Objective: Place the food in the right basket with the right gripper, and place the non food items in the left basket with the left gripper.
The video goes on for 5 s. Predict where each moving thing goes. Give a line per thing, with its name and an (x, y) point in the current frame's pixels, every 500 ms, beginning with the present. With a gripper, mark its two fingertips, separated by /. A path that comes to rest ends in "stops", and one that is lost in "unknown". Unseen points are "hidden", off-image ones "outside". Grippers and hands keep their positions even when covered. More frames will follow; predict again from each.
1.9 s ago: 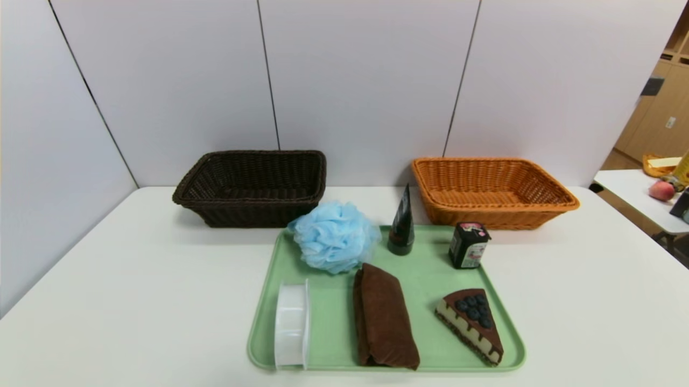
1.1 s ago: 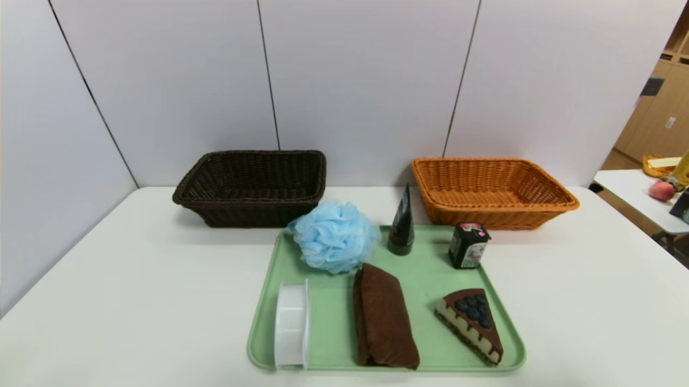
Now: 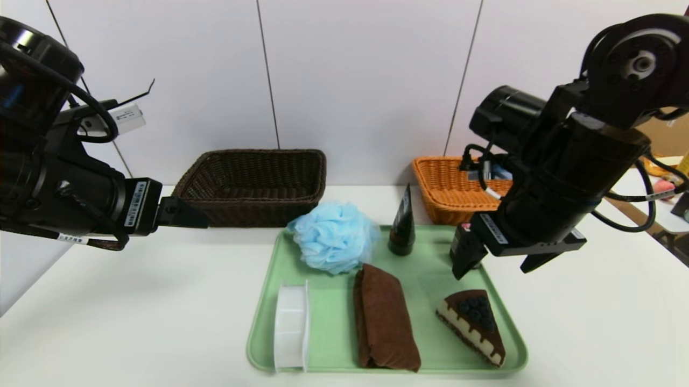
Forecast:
chocolate cake slice: (473, 325) (473, 325) (473, 325) (473, 325) (473, 315) (475, 243) (478, 171) (480, 149) (480, 179) (470, 188) (468, 190)
robot's left gripper: (140, 222)/(201, 221) (138, 226)/(200, 225) (137, 229)/(199, 229) (137, 232)/(199, 232) (137, 232)/(199, 232) (134, 234)/(197, 234) (133, 235)/(195, 236) (131, 239)/(194, 240) (131, 243)/(194, 244) (130, 242)/(193, 244) (123, 250)/(186, 251)
robot's right gripper: (465, 280)/(526, 271) (459, 312)/(520, 298) (452, 327)/(512, 315) (447, 331)/(500, 320) (460, 329)/(486, 324) (454, 311)/(481, 310) (454, 147)/(475, 155) (481, 149)/(499, 156) (471, 173)/(493, 181) (466, 157)/(498, 167) (486, 166)/(534, 178)

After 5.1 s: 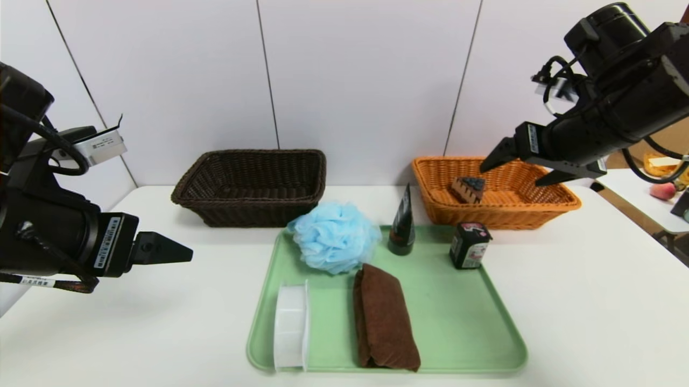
small black carton: (469, 245) (469, 245) (469, 245) (469, 245) (469, 245) (469, 245) (475, 196) (497, 144) (525, 156) (523, 179) (511, 188)
robot's left gripper: (122, 250)/(185, 252) (113, 259)/(178, 262) (111, 263)/(176, 267) (114, 266)/(178, 270) (114, 268)/(178, 273) (110, 272)/(175, 277) (106, 275)/(170, 280) (105, 273)/(170, 280) (106, 275)/(171, 281) stops
robot's right gripper: (489, 176)/(540, 186) (475, 217)/(532, 220) (463, 235)/(519, 233) (452, 240)/(504, 239) (451, 244)/(500, 245) (460, 246)/(483, 247) (457, 231)/(480, 234) (492, 131)/(515, 135) (525, 147)/(547, 151) (516, 178)/(536, 182) (504, 183)/(531, 189)

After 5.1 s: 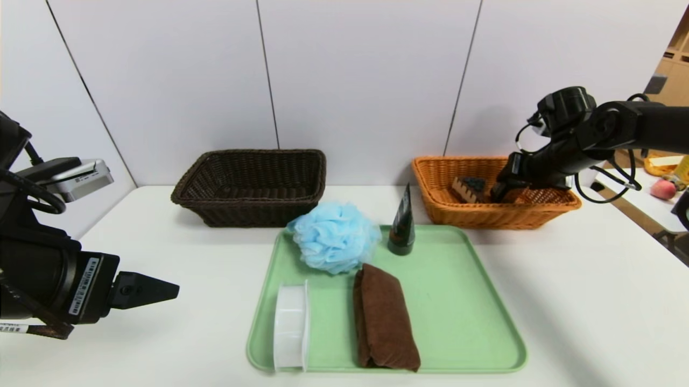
white plastic spool: (292, 326) (292, 326) (292, 326) (292, 326) (292, 326) (292, 326) (292, 326) (292, 326) (297, 323) (283, 268) (233, 162)
robot's left gripper: (107, 279)/(172, 286) (109, 251)/(174, 257) (165, 237)/(237, 235) (234, 261)/(310, 263) (256, 288)/(327, 296) (263, 306)/(332, 315) (263, 314)/(331, 322) (276, 317)/(323, 322) (289, 320)/(311, 322) (298, 274)/(322, 273) (211, 150)/(232, 146)
robot's right gripper: (503, 182)/(532, 189) (515, 151)/(557, 160) (538, 183)/(595, 199) (549, 212)/(610, 230) (549, 211)/(608, 230) (547, 247)/(607, 260) (518, 215)/(570, 222) (513, 185)/(564, 192) (516, 196)/(568, 202) (520, 207)/(572, 213) (520, 209)/(572, 215)

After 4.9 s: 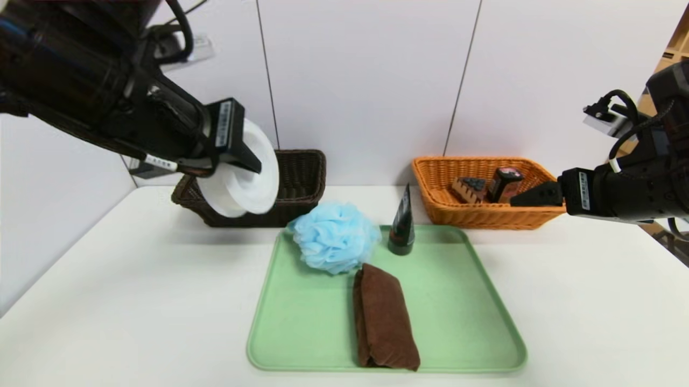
white plastic spool: (239, 169) (217, 143) (215, 155) (219, 174) (222, 177) (225, 181) hidden hidden hidden hidden (226, 183)
robot's left gripper: (234, 172)/(256, 167) (200, 136)/(217, 133) (207, 159)/(221, 158) (215, 175)/(228, 174) (214, 173)/(227, 172) (205, 169)/(232, 168) (225, 142)/(270, 140) (298, 223)/(369, 213) (339, 286)/(413, 289) (358, 301)/(425, 305) (368, 312)/(407, 315)
robot's right gripper: (521, 209)/(573, 214) (520, 211)/(572, 217) (519, 212)/(571, 219) (517, 214)/(569, 220) (517, 217)/(570, 223) (517, 217)/(569, 223) (518, 225)/(570, 230) (518, 225)/(570, 231) (520, 232)/(573, 241) stops

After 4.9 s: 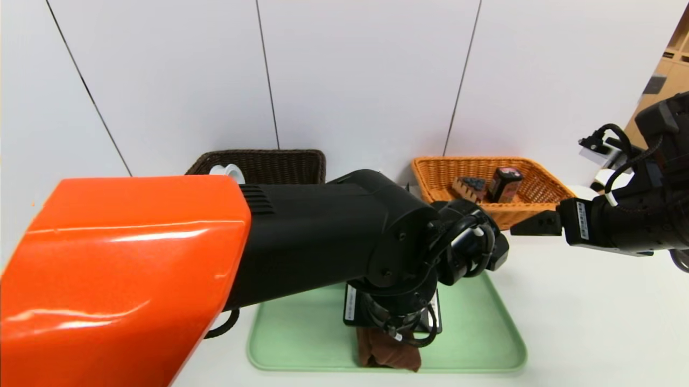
folded brown towel: (385, 319) (389, 313) (393, 288) (277, 140) (251, 134) (259, 158) (262, 172) (264, 178) stops
robot's left gripper: (367, 311)/(412, 314) (379, 309)/(390, 310) (387, 271)/(401, 271) (275, 120)/(286, 118) (245, 133)/(253, 131) (254, 159)/(267, 157) (246, 161)/(277, 158) (250, 152)/(296, 147) (261, 199)/(323, 194) (286, 216)/(346, 211) (305, 223)/(360, 219)
robot's right gripper: (520, 238)/(573, 245) (521, 241)/(574, 248) (523, 245)/(577, 252) (522, 241)/(575, 248) (520, 241)/(573, 248) (516, 243)/(569, 250) (515, 245)/(568, 251) (515, 249)/(567, 256) (507, 257)/(560, 262) (504, 263)/(556, 268) (503, 265)/(555, 269)

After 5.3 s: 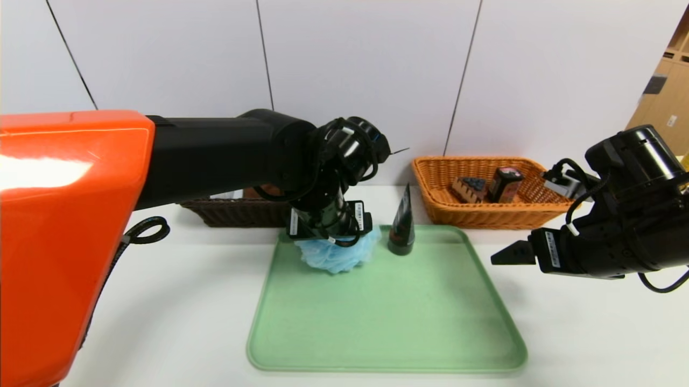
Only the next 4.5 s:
blue bath pouf: (334, 236) (334, 236) (334, 236) (337, 235) (343, 225) (326, 206) (297, 134) (285, 114) (290, 138) (291, 160)
robot's left gripper: (308, 232)/(361, 230) (309, 241)/(358, 238) (308, 243)/(357, 240) (319, 241)/(345, 240) (335, 239)/(342, 238) (314, 225)/(322, 224) (278, 147)/(286, 145) (276, 124)/(283, 122) (284, 149)/(290, 148) (275, 169)/(295, 166)
robot's right gripper: (500, 267)/(553, 270) (500, 268)/(552, 271) (501, 269)/(553, 272) (503, 272)/(555, 275) (503, 271)/(556, 274) (506, 274)/(558, 277) (507, 271)/(560, 275) (508, 260)/(560, 264) (512, 258)/(564, 263) (516, 259)/(569, 266)

